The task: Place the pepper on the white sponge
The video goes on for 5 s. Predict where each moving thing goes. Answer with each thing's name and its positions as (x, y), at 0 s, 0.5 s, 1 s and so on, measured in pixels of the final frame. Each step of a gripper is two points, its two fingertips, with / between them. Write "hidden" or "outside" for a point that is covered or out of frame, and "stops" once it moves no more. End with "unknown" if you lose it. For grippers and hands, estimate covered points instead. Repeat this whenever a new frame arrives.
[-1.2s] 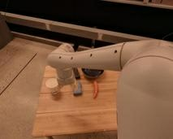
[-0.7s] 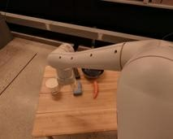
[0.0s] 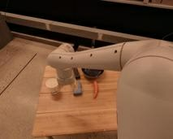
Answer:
robot's right gripper: (60, 92)/(77, 90) (60, 92)/(76, 90) (60, 89)/(76, 87) (58, 75)/(75, 71) (64, 76)/(81, 74) (88, 83)/(104, 85) (91, 83)/(107, 86) (92, 87)/(106, 90) (88, 89)/(101, 91) (91, 89)/(105, 90) (93, 91)/(100, 91)

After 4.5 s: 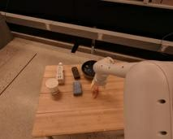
red chili pepper: (96, 90) (95, 89) (95, 89) (94, 86) (91, 81) (85, 82) (78, 83) (75, 85) (76, 87) (77, 87) (78, 87)
robot's right gripper: (91, 89)/(105, 90) (93, 91)/(100, 91) (96, 89)/(97, 89) (94, 86)/(95, 86) (90, 81)/(91, 81) (88, 82)/(89, 82) (74, 85)/(75, 84) (73, 86)/(73, 86) (75, 86)/(76, 86) (74, 88)/(79, 86) (70, 89)/(85, 84)

